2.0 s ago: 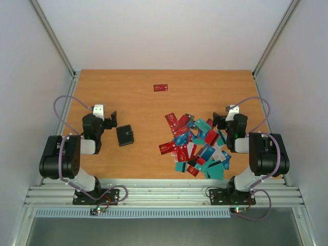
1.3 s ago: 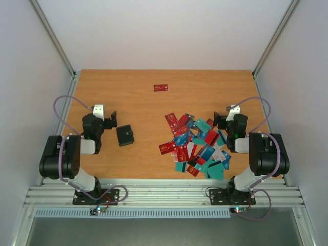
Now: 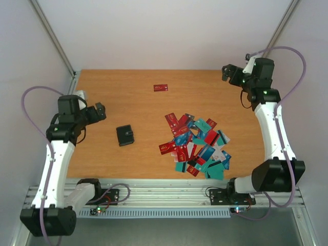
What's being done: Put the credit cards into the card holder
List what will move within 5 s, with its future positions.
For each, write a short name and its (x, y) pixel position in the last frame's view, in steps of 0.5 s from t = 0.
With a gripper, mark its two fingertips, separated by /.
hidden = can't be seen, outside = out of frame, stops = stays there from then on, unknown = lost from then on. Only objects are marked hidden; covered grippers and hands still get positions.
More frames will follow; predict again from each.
black card holder: (125, 135) (125, 135) (125, 135) (126, 135) (126, 133) (133, 127) (140, 121) (147, 119) (147, 121) (146, 120) (145, 118)
robot's left gripper: (84, 113)/(104, 108) (105, 137)/(116, 131) (112, 142)/(120, 138) (117, 139)/(121, 136) (120, 136)/(121, 135) (122, 126)/(123, 126) (133, 122)/(133, 121) (138, 121)/(138, 121) (137, 123)/(139, 121) (137, 120)/(137, 117) (143, 120)/(143, 119)
robot's right gripper: (223, 69)/(241, 74) (195, 101)/(212, 105) (190, 114)/(205, 118) (185, 117)/(200, 120) (184, 120)/(199, 124) (171, 125)/(184, 127) (157, 115)/(167, 119) (148, 113)/(153, 117) (148, 114)/(149, 115) (147, 112)/(147, 113) (146, 110)/(146, 111)

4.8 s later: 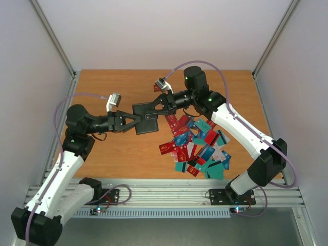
black card holder: (146, 118) (143, 116) (137, 120) (141, 120) (145, 120) (148, 120) (150, 121) (151, 123) (152, 124) (154, 128) (154, 128)
robot's left gripper: (141, 120)/(140, 118) (143, 119)/(143, 119) (134, 123)/(135, 122) (139, 122)/(140, 122) (144, 121)/(146, 121) (146, 122)/(148, 121) (149, 122)/(150, 122) (150, 124)/(152, 124) (151, 126)/(152, 126) (152, 130)/(154, 130) (154, 131)/(155, 131)
robot's right gripper: (146, 111)/(147, 111) (147, 107)/(153, 110) (163, 117)/(177, 116) (162, 120)/(176, 118) (160, 122)/(170, 120) (160, 124)/(169, 122) (153, 122)/(162, 121) (152, 122)/(160, 122) (154, 123)/(162, 124) (156, 127)/(159, 128) (158, 129)/(159, 129)

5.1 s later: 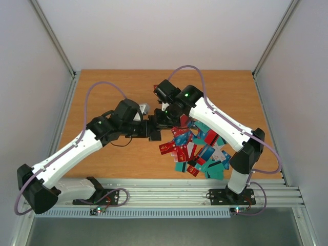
black card holder: (154, 128) (154, 126) (157, 121) (161, 117) (163, 118) (164, 121) (164, 122) (163, 120) (162, 117) (157, 112) (155, 110)
robot's left gripper: (154, 130)/(155, 130) (154, 128)/(155, 128) (156, 122)/(158, 122) (160, 120)/(162, 120) (163, 119)/(164, 120) (163, 123)/(164, 124) (164, 125)/(165, 125) (165, 125)/(166, 125) (162, 123)/(163, 123) (155, 116)/(156, 116) (151, 112)/(152, 112)
robot's right gripper: (158, 128)/(158, 128) (159, 126)/(159, 126) (174, 136)/(175, 136) (169, 122)/(179, 124) (164, 115)/(172, 121) (165, 119)/(170, 122) (167, 121)/(169, 122) (170, 121)/(170, 121) (170, 121)/(170, 121) (175, 122)/(181, 123) (169, 113)/(181, 119)

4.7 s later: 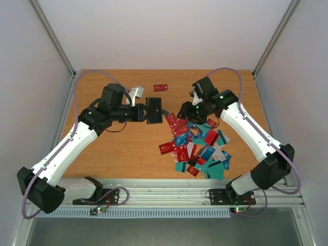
black card holder: (155, 111) (155, 110) (157, 108) (160, 106) (163, 104) (164, 104) (166, 103) (166, 106) (163, 114) (156, 126) (148, 136)
robot's left gripper: (152, 112)/(153, 112) (151, 112)/(152, 112) (155, 109)/(156, 108) (159, 108)/(159, 108) (161, 106)/(161, 106) (162, 105)/(162, 105) (165, 105)/(165, 105) (165, 106)/(165, 105) (147, 117)/(159, 113) (118, 126)/(137, 125) (121, 139)/(139, 138)
robot's right gripper: (177, 117)/(188, 120) (164, 107)/(173, 114) (164, 107)/(169, 111) (172, 108)/(174, 112) (173, 107)/(174, 110) (175, 105)/(175, 108) (173, 104)/(173, 107) (173, 106)/(173, 106) (168, 114)/(168, 114) (163, 124)/(164, 124) (157, 131)/(158, 131)

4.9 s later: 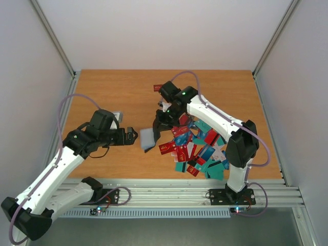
black card holder: (150, 137) (143, 134) (136, 131) (143, 146) (143, 147) (144, 147) (144, 147) (145, 147) (146, 147) (143, 146) (141, 147)
robot's left gripper: (119, 136)/(137, 135) (123, 141)/(140, 139) (112, 142)/(128, 138) (112, 147)/(128, 143) (120, 148)/(133, 144) (127, 148)/(140, 144) (131, 149)/(143, 145) (134, 146)/(146, 142) (139, 144)/(149, 140) (145, 141)/(153, 137) (145, 142)/(153, 138)
robot's right gripper: (157, 130)/(158, 130) (154, 131)/(155, 131) (140, 126)/(141, 126) (154, 143)/(157, 144) (156, 140)/(164, 141) (156, 138)/(159, 138) (155, 145)/(155, 145) (157, 149)/(158, 149) (157, 150)/(158, 150) (154, 150)/(154, 150) (158, 142)/(158, 143)

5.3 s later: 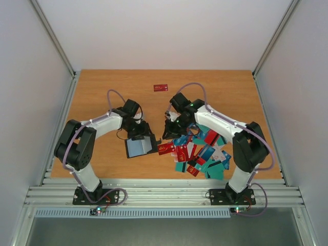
robot's left gripper: (144, 138)/(152, 135) (146, 137)/(156, 135) (154, 142)/(163, 142) (160, 135)/(171, 135) (170, 128)/(178, 128) (175, 128)/(183, 127) (176, 131)/(184, 131) (178, 132)/(185, 132) (180, 134)/(186, 133) (169, 123)/(176, 122) (161, 121)/(168, 120)
robot's right gripper: (163, 138)/(166, 138) (176, 138)/(180, 138) (182, 144)/(188, 146) (187, 134)/(193, 139) (187, 130)/(193, 134) (186, 128)/(191, 132) (186, 129)/(190, 132) (185, 128)/(188, 130) (184, 129)/(185, 129) (183, 130)/(184, 130) (184, 127)/(184, 127)

